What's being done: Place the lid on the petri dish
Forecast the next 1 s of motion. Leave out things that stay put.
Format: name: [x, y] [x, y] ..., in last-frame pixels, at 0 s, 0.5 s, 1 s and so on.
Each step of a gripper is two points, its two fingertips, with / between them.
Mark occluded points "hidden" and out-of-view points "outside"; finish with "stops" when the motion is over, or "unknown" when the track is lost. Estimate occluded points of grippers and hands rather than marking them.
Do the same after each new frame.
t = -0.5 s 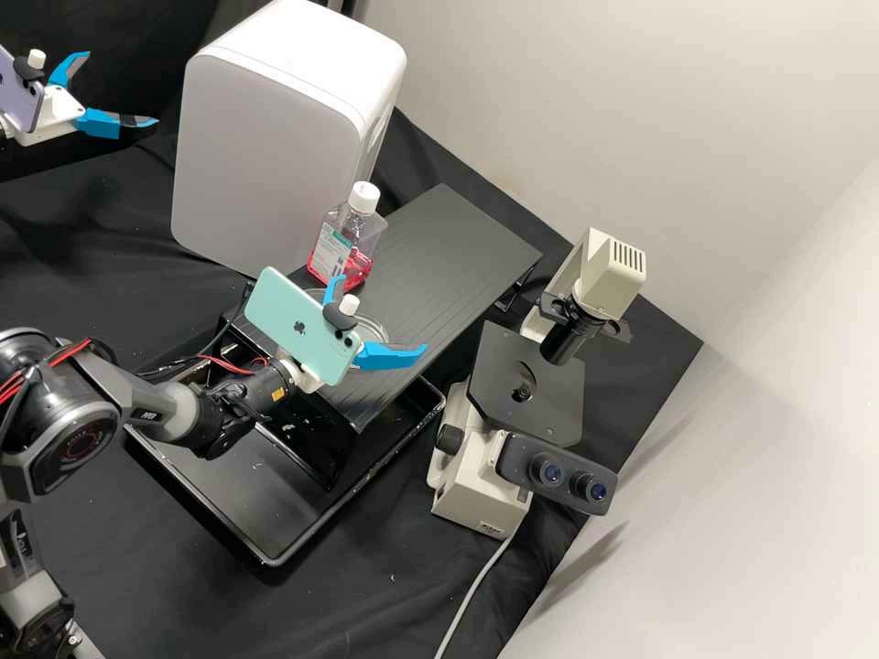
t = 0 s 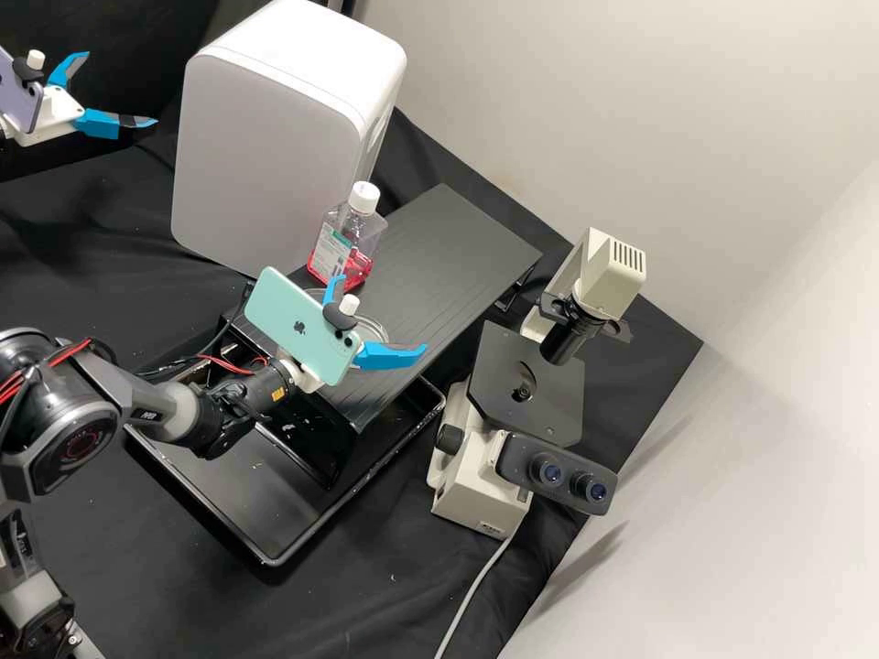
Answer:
robot's left gripper: [146, 124]/[80, 62] [158, 185]/[112, 113] [138, 260]/[119, 179]

